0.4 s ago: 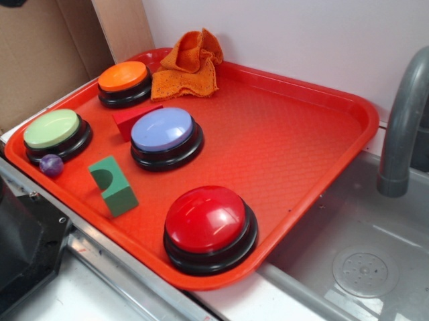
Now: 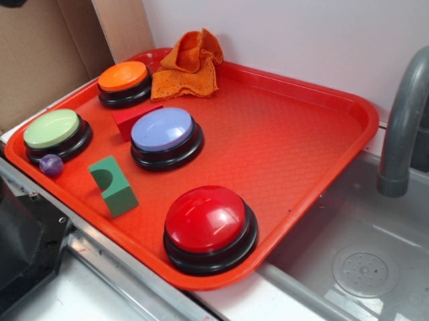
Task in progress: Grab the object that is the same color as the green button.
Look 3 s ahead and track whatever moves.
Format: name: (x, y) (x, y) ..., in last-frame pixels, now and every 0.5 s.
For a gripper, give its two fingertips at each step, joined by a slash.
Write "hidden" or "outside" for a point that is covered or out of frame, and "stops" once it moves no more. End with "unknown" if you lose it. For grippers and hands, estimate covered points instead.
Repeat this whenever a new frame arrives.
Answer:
robot's right gripper: outside/(21, 5) (15, 57)/(65, 58) (72, 126)/(130, 118) (95, 171)/(151, 161) (101, 188)/(154, 178) (119, 197)/(152, 191) (119, 189)/(147, 186)

